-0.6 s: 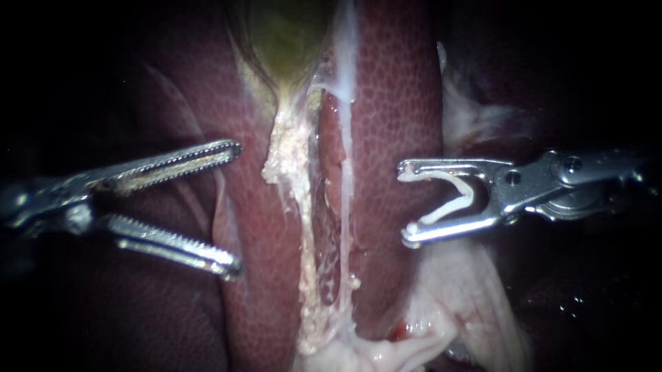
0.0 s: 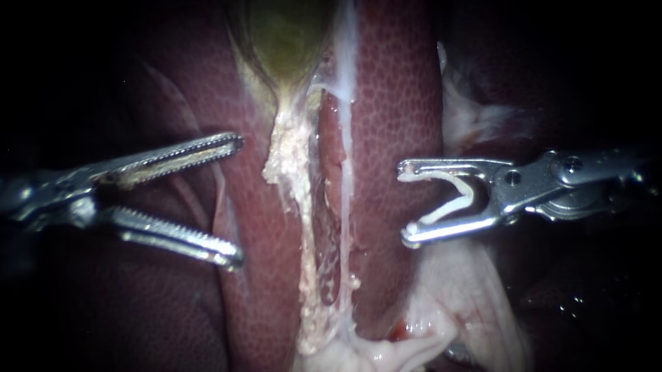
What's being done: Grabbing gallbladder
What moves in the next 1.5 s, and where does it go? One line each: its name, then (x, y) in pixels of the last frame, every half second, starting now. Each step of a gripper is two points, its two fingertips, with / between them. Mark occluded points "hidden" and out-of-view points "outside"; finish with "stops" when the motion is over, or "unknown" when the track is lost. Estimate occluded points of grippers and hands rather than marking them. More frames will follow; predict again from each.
left gripper: (242, 141)/(242, 259) (269, 123)/(274, 217) (291, 113)/(298, 178) (290, 133)/(290, 149)

